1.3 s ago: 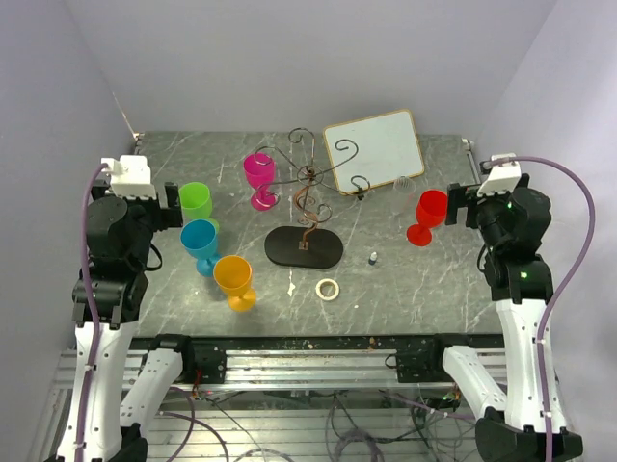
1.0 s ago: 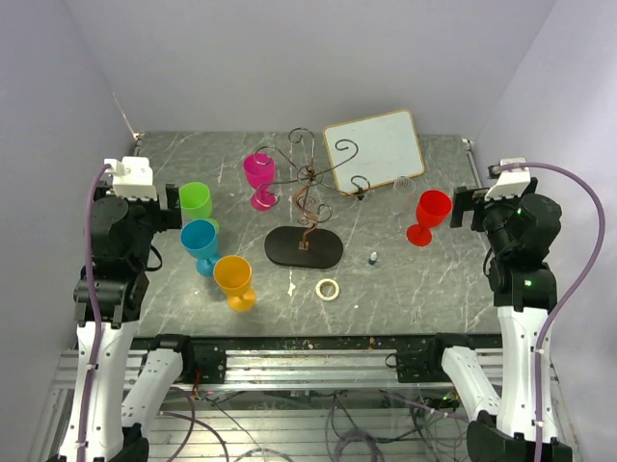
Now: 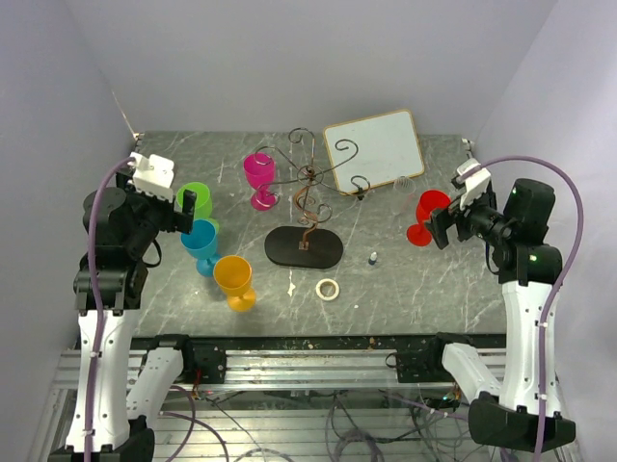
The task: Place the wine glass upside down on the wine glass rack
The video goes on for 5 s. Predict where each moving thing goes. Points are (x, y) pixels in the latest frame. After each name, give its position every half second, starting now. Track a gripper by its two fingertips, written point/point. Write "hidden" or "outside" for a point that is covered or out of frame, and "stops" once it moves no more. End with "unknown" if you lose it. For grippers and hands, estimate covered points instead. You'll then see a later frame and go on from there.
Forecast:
clear wine glass: (401, 200) (401, 200) (401, 200) (401, 200) (401, 200) (400, 194) (416, 142) (408, 99) (381, 94) (364, 110) (362, 113)
robot's left gripper: (153, 184)/(193, 198) (173, 191)/(207, 204) (179, 192)/(209, 203) (179, 191)/(208, 203) (179, 191)/(208, 204) (180, 189)/(210, 202) (183, 147)/(216, 163) (227, 101)/(252, 114) (285, 112)/(302, 119) (304, 113)/(314, 118) (307, 120)/(312, 122)
robot's right gripper: (424, 222)/(456, 198) (415, 215)/(445, 194) (413, 191)/(431, 184) (406, 183)/(419, 179) (408, 181)/(415, 179) (409, 179)/(411, 179) (427, 128)/(429, 127) (441, 76)/(443, 75) (416, 75)/(418, 74) (400, 91)/(401, 90) (401, 90)/(402, 89)

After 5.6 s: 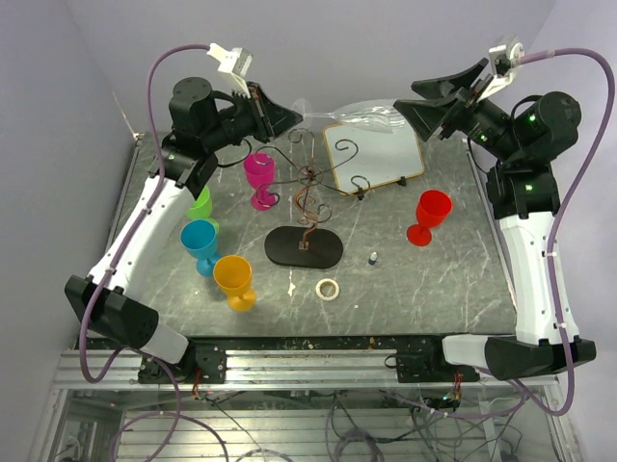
clear wine glass: (360, 115) (285, 90) (223, 84) (215, 108) (242, 141) (268, 161) (284, 171) (294, 176) (303, 181) stops
robot's left gripper: (301, 117)/(301, 117) (231, 96)/(231, 96) (158, 78)/(158, 78) (143, 76)/(143, 76) (218, 100)/(218, 100) (252, 108)/(252, 108) (286, 120)/(286, 120) (296, 128)/(296, 128) (307, 131)/(307, 131) (300, 125)/(300, 125) (296, 128)/(296, 128)
robot's right gripper: (396, 100)/(412, 83) (403, 111)/(434, 88) (411, 150)/(449, 134) (427, 170)/(467, 159) (424, 177)/(461, 166) (422, 181)/(458, 170) stops

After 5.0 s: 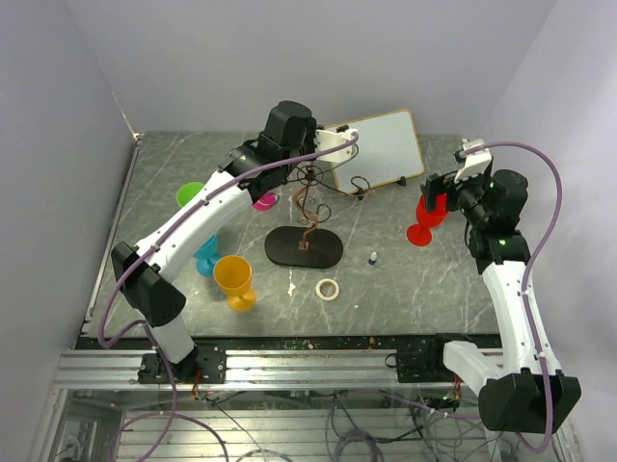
red wine glass: (428, 216) (428, 216) (428, 216) (428, 216) (428, 216) (428, 216) (431, 209) (435, 201) (438, 180) (430, 130) (420, 88)
robot's left gripper: (295, 128)/(295, 128) (293, 132)/(293, 133) (293, 138)/(293, 141) (292, 139)/(293, 147) (286, 128)/(292, 155) (260, 122)/(281, 160) (233, 125)/(260, 164) (228, 130)/(255, 168) (233, 128)/(264, 157) (255, 120)/(281, 139) (291, 113)/(310, 123)
robot's right gripper: (422, 184)/(458, 172) (421, 185)/(456, 173) (420, 186)/(455, 174) (420, 186)/(455, 174) (423, 187)/(459, 176) (437, 185)/(469, 177) (441, 205)/(457, 201) (446, 200)/(448, 199) (461, 165)/(462, 164) (469, 106)/(471, 106) (456, 74)/(458, 74)

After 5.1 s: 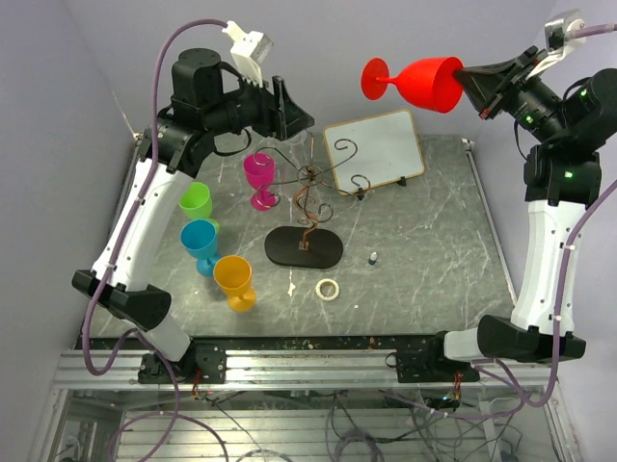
red wine glass: (417, 83) (401, 86) (390, 90) (366, 88) (321, 81) (277, 74) (215, 100) (208, 154) (231, 179) (256, 188) (276, 183)
robot's left gripper: (295, 112)/(314, 120) (325, 104)/(342, 108) (342, 103)/(353, 106) (341, 100)/(341, 100) (302, 83)/(302, 83) (233, 65)/(233, 65) (152, 74)/(152, 74) (174, 126)/(174, 126) (218, 153)/(218, 153) (250, 155)/(250, 155) (270, 147)/(270, 147)
robot's right gripper: (455, 70)/(456, 69) (443, 68)/(443, 67) (425, 74)/(426, 73) (420, 76)/(421, 75) (405, 99)/(430, 76) (410, 126)/(442, 102) (423, 160)/(456, 147) (432, 158)/(466, 145) stops

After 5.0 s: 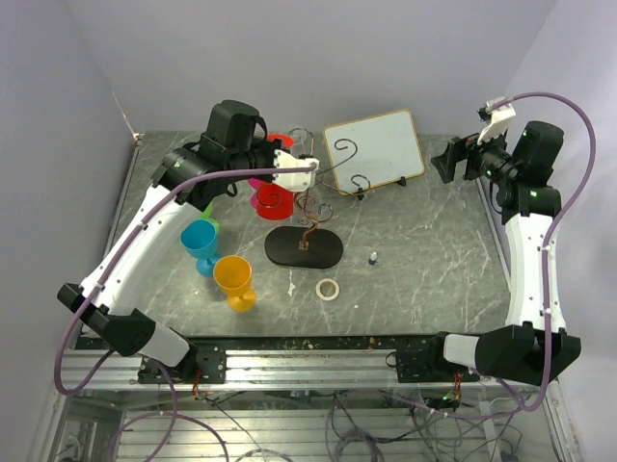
robot's left gripper: (270, 147)/(270, 147) (265, 142)/(265, 142) (258, 143)/(258, 143) (254, 148)/(254, 148) (258, 155)/(258, 155) (259, 159)/(259, 163) (259, 163)/(259, 172) (252, 158)/(253, 184) (220, 141)/(236, 179) (158, 133)/(196, 151) (152, 148)/(187, 150)

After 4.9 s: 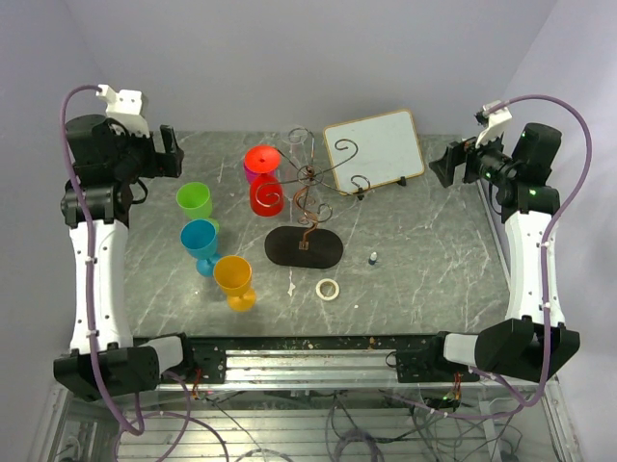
pink wine glass: (260, 179) (260, 179) (260, 179) (260, 179) (260, 179) (259, 179) (231, 147) (201, 91) (220, 58) (272, 69) (307, 77)
robot's left gripper: (145, 148)/(183, 152) (179, 146)/(206, 144) (222, 145)/(246, 144) (239, 151)/(257, 153) (244, 157)/(256, 160) (248, 160)/(251, 161) (228, 144)/(228, 144) (180, 81)/(180, 81) (191, 48)/(191, 48) (254, 65)/(254, 65) (271, 71)/(271, 71)
robot's right gripper: (431, 163)/(462, 149) (430, 166)/(461, 152) (431, 166)/(462, 152) (432, 169)/(463, 155) (432, 170)/(463, 156) (431, 170)/(462, 157) (433, 170)/(465, 156) (444, 169)/(479, 154) (451, 163)/(488, 144) (432, 122)/(457, 107) (377, 100)/(390, 86)

